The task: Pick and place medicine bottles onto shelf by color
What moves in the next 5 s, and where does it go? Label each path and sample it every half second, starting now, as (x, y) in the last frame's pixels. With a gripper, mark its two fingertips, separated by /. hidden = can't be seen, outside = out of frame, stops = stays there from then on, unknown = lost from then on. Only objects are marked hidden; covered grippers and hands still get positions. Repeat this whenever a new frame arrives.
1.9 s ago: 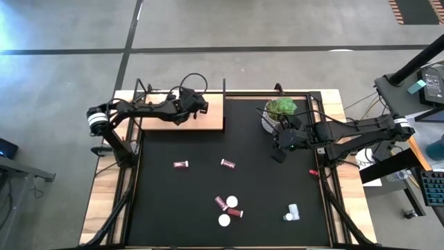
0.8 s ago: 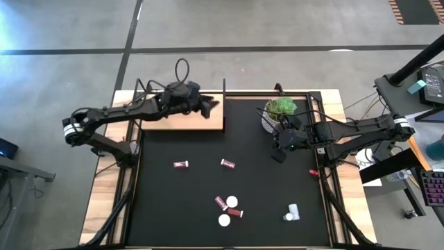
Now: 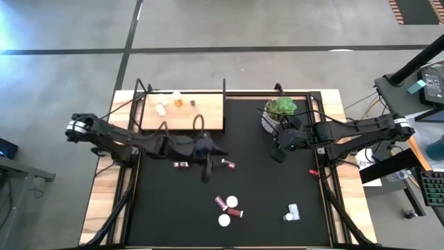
orange pill bottle with white cap: (232, 201) (232, 201) (232, 201) (232, 201) (232, 201) (232, 201) (232, 201) (236, 194) (234, 169) (215, 138) (189, 124)
left gripper: (228, 153)/(224, 166) (234, 166)/(231, 179) (236, 178)/(231, 192) (237, 185)/(234, 199) (235, 190)/(233, 205) (234, 193)/(230, 209) (234, 194)/(230, 209) (238, 187)/(234, 201) (233, 162)/(234, 175) (209, 134)/(219, 141) (183, 122)/(196, 125)

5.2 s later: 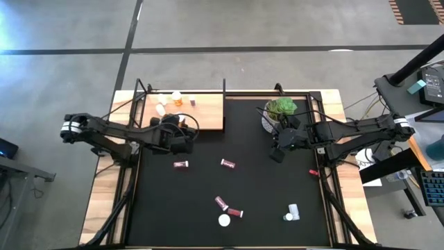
orange pill bottle with white cap: (180, 119) (178, 115) (176, 111) (175, 107) (175, 107) (176, 107) hidden hidden hidden (176, 108) hidden
left gripper: (173, 119)/(186, 120) (172, 114)/(184, 116) (170, 110)/(182, 112) (169, 106)/(180, 108) (169, 105)/(180, 107) (168, 99)/(179, 103) (177, 97)/(186, 102) (194, 100)/(199, 109) (212, 100)/(216, 111) (221, 103)/(223, 114) (220, 108)/(220, 119)
right gripper: (273, 135)/(272, 147) (273, 135)/(272, 147) (273, 135)/(272, 147) (273, 135)/(272, 147) (273, 135)/(272, 147) (273, 135)/(272, 147) (273, 135)/(272, 147) (273, 134)/(271, 146) (265, 129)/(261, 141) (255, 131)/(251, 142) (248, 142)/(245, 154)

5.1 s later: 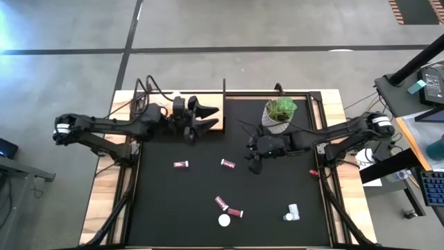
purple tube with white cap: (228, 164) (228, 164) (228, 164) (228, 159) (228, 154) (232, 151) (236, 150) (226, 149) (228, 147) stops
left gripper: (219, 109)/(219, 120) (205, 112)/(203, 124) (203, 112)/(202, 124) (206, 119)/(204, 128) (209, 125)/(207, 133) (218, 131)/(217, 142) (226, 136)/(226, 149) (227, 140)/(225, 153) (226, 142)/(225, 154) (226, 143)/(225, 152) (226, 142)/(226, 148)
right gripper: (246, 145)/(244, 157) (234, 158)/(232, 169) (232, 161)/(230, 169) (233, 157)/(230, 164) (234, 153)/(231, 160) (238, 150)/(235, 157) (241, 149)/(238, 156) (232, 148)/(230, 155) (233, 145)/(231, 153) (234, 144)/(231, 153) (239, 142)/(236, 152)

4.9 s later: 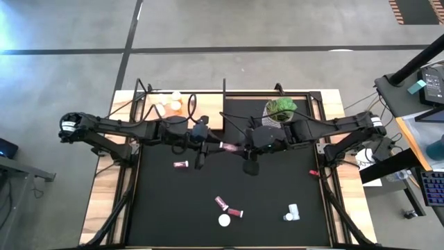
purple tube with white cap: (228, 147) (231, 137) (225, 117) hidden hidden hidden hidden hidden hidden hidden hidden
left gripper: (226, 144)/(225, 150) (228, 133)/(228, 140) (223, 113)/(224, 120) (205, 103)/(208, 107) (205, 99)/(208, 103) (205, 100)/(209, 104) (201, 102)/(206, 105) (199, 104)/(204, 106) (198, 109)/(204, 111) (199, 113)/(205, 114) (200, 115)/(206, 115)
right gripper: (234, 144)/(232, 153) (255, 134)/(253, 147) (273, 128)/(272, 142) (275, 131)/(276, 145) (274, 122)/(273, 136) (276, 120)/(273, 133) (270, 125)/(268, 138) (267, 125)/(264, 138) (271, 121)/(267, 133) (270, 122)/(266, 133) (267, 124)/(264, 135)

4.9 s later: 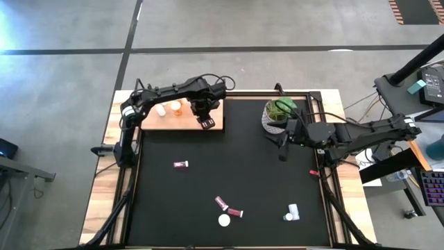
left gripper: (200, 115)/(206, 115) (201, 115)/(207, 115) (202, 115)/(210, 113) (203, 116)/(212, 111) (204, 115)/(215, 109) (207, 115)/(218, 108) (209, 106)/(216, 107) (208, 105)/(213, 112) (207, 109)/(213, 117) (205, 110)/(213, 119) (202, 112)/(212, 118)

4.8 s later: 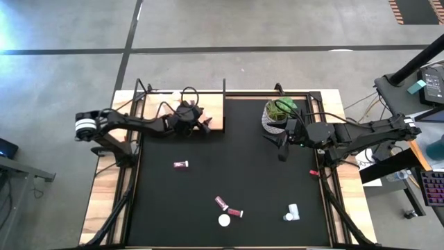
purple tube with white cap: (203, 118) (203, 118) (203, 119) (203, 114) (203, 109) (203, 106) stops
left gripper: (203, 110)/(212, 118) (201, 113)/(211, 118) (201, 115)/(210, 119) (201, 111)/(209, 113) (201, 106)/(208, 108) (201, 103)/(208, 104) (201, 103)/(208, 104) (201, 103)/(208, 105) (201, 103)/(208, 105) (202, 102)/(209, 103) (203, 100)/(210, 101)

